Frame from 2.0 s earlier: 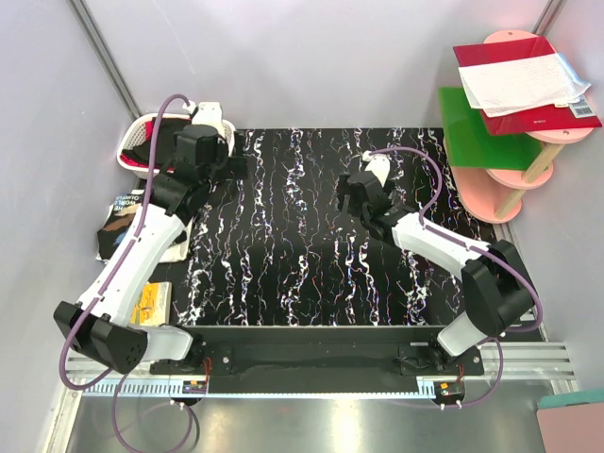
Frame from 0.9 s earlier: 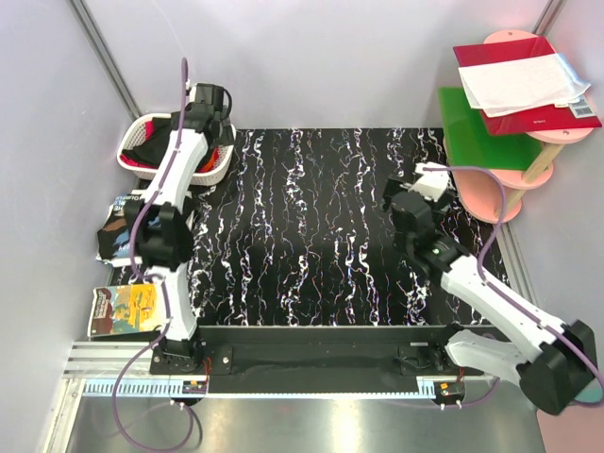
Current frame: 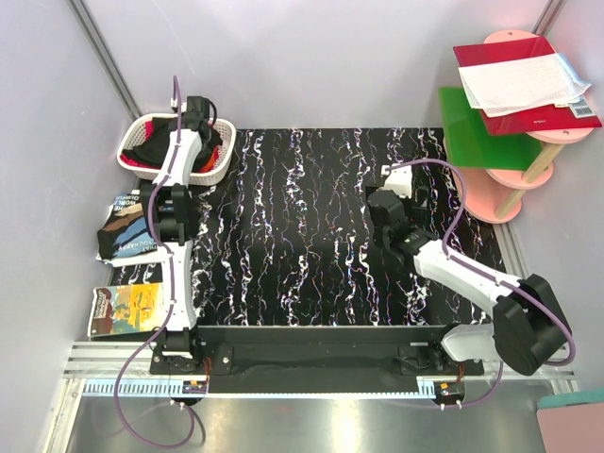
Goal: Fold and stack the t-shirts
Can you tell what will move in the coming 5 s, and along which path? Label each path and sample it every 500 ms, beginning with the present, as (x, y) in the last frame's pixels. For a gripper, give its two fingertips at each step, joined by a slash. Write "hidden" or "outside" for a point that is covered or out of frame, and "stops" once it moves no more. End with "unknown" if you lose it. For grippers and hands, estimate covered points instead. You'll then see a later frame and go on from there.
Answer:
black printed t-shirt: (173, 143) (179, 142) (309, 179) (274, 214) (260, 226) (260, 226) (280, 221) (326, 225) (334, 225) (235, 199) (271, 227)
left gripper: (203, 148)/(195, 148) (192, 125)/(187, 125) (308, 115)/(303, 117) (254, 177)/(236, 182) (269, 205)/(241, 210) (293, 209)/(276, 211) (317, 170)/(312, 171) (338, 153)/(329, 154) (320, 173)/(297, 173) (251, 126)/(240, 129) (358, 164)/(331, 163)
right gripper: (372, 213)/(421, 217) (368, 215)/(415, 214) (370, 213)/(419, 215) (377, 212)/(427, 220) (374, 213)/(424, 219) (368, 216)/(416, 216) (362, 216)/(409, 214) (362, 215)/(409, 214) (369, 210)/(418, 213) (381, 209)/(433, 218) (386, 211)/(438, 224)

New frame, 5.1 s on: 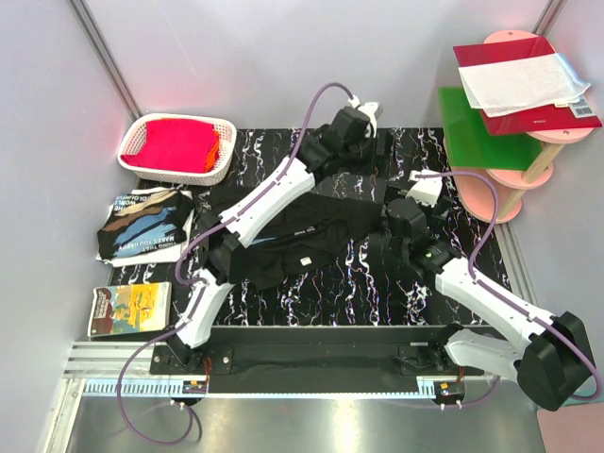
black printed t-shirt: (283, 234) (278, 234) (278, 234) (278, 234) (278, 234) (278, 234) (279, 234) (279, 235) (288, 226) (302, 212) (313, 208)
left gripper: (385, 175)/(354, 173) (293, 180)/(265, 183) (283, 195)/(256, 196) (274, 200)/(245, 201) (272, 203)/(242, 205) (269, 207)/(239, 209) (259, 211)/(229, 213) (249, 215)/(221, 218) (244, 208)/(224, 211) (241, 197)/(231, 199) (255, 202)/(231, 204)
right gripper: (387, 211)/(438, 225) (348, 228)/(381, 233) (347, 234)/(371, 239) (350, 235)/(372, 239) (349, 234)/(367, 237) (345, 236)/(359, 238) (349, 225)/(355, 227) (353, 215)/(358, 217) (360, 204)/(366, 206) (370, 194)/(376, 195) (374, 194)/(380, 195)

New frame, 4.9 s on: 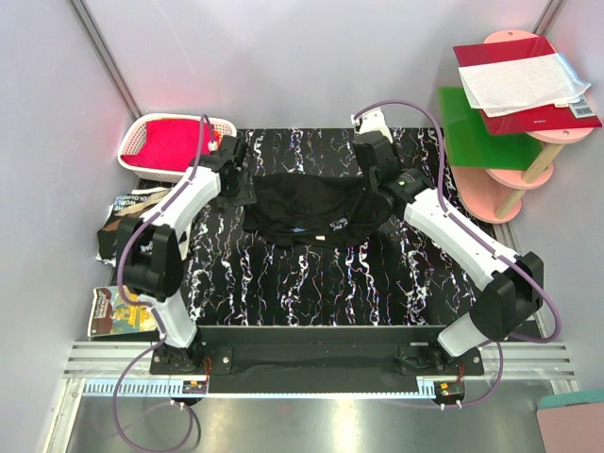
black printed t-shirt: (313, 208) (313, 210) (311, 209) (295, 200) (279, 230) (297, 257) (321, 262) stops
left gripper: (253, 202)/(228, 204) (264, 202)/(242, 206) (264, 200)/(243, 206) (209, 176)/(199, 179) (117, 218)/(110, 220) (157, 222)/(144, 227) (232, 201)/(211, 210) (264, 204)/(242, 211) (292, 207)/(269, 212) (289, 209)/(266, 215) (279, 213)/(272, 215)
right gripper: (375, 192)/(380, 193) (372, 204)/(378, 205) (376, 205)/(381, 206) (410, 179)/(415, 181) (457, 183)/(462, 186) (432, 165)/(438, 167) (391, 143)/(395, 145) (386, 147)/(391, 149) (384, 149)/(389, 151) stops

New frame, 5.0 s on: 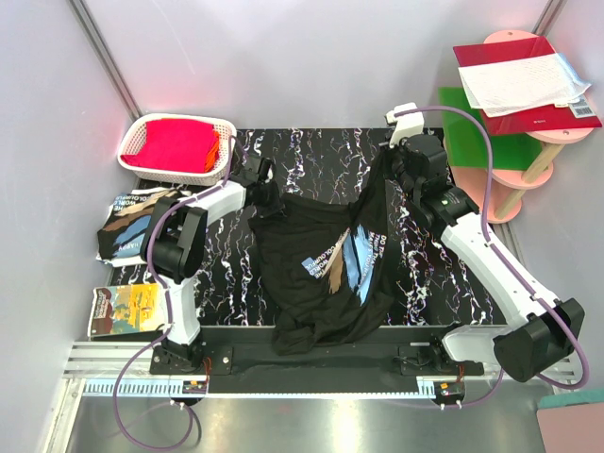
black printed t-shirt: (323, 261) (321, 259) (283, 246) (289, 305) (312, 264) (312, 260) (311, 254) (308, 254) (310, 264) (310, 274) (310, 263)
left gripper: (278, 213)/(273, 215) (252, 183)/(247, 186) (92, 191)/(86, 194) (38, 273)/(32, 275) (205, 162)/(200, 164) (215, 176)/(210, 177) (213, 168)/(208, 169) (204, 169)/(199, 170) (196, 199)/(191, 200) (195, 216)/(191, 217) (205, 185)/(200, 186)
right gripper: (383, 151)/(388, 153) (390, 151)/(395, 153) (460, 161)/(465, 164) (553, 209)/(560, 212) (408, 126)/(414, 128) (378, 166)/(383, 167) (376, 143)/(380, 144) (378, 146)/(383, 147) (387, 167)/(392, 168) (396, 209)/(402, 210) (391, 178)/(397, 179)

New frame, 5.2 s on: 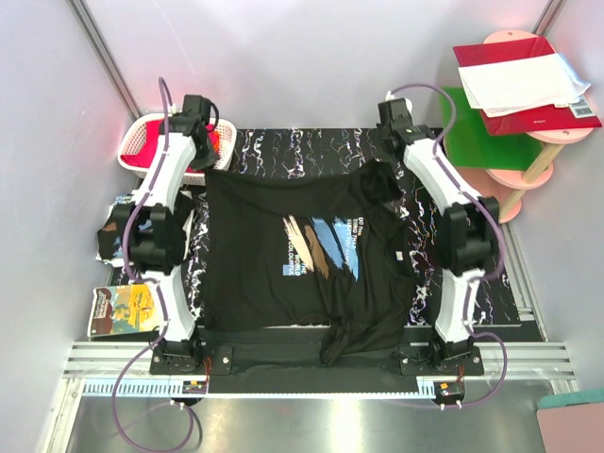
black printed t-shirt: (310, 257) (310, 261) (310, 266) (310, 270) (310, 272) (310, 272) (310, 273) (312, 277) stops
left gripper: (210, 169)/(205, 170) (219, 195)/(214, 196) (214, 208)/(209, 209) (212, 214)/(207, 215) (222, 218)/(198, 220) (231, 213)/(204, 215) (240, 208)/(210, 210) (244, 206)/(213, 208) (247, 205)/(216, 207) (251, 205)/(220, 207) (255, 208)/(226, 210)
right gripper: (388, 161)/(394, 162) (380, 178)/(386, 179) (390, 177)/(395, 178) (398, 199)/(404, 200) (399, 218)/(405, 219) (398, 226)/(404, 227) (398, 235)/(403, 236) (389, 259)/(407, 259) (378, 265)/(406, 264) (369, 244)/(397, 241) (369, 233)/(393, 229)

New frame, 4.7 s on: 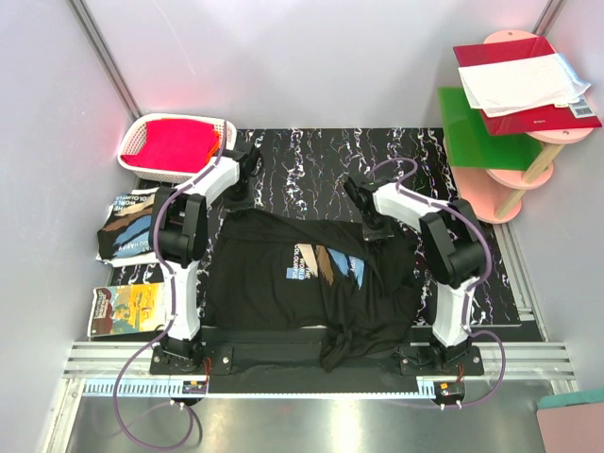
black printed t-shirt: (312, 280) (317, 275) (322, 273) (324, 273) (324, 273) (320, 263) (323, 247) (327, 238) (316, 234) stops
left gripper: (253, 208)/(225, 210) (255, 207)/(226, 210) (249, 206)/(218, 207) (241, 207)/(214, 210) (245, 213)/(218, 216) (248, 213)/(221, 217) (263, 212)/(237, 215) (273, 209)/(248, 210) (253, 198)/(231, 199) (270, 196)/(234, 196) (266, 205)/(227, 207)
right gripper: (366, 239)/(393, 236) (371, 228)/(395, 224) (378, 218)/(403, 214) (384, 202)/(408, 200) (366, 214)/(391, 211) (353, 199)/(376, 196) (356, 183)/(380, 180) (371, 165)/(399, 163) (376, 223)/(405, 224) (372, 225)/(402, 226) (368, 222)/(394, 220)

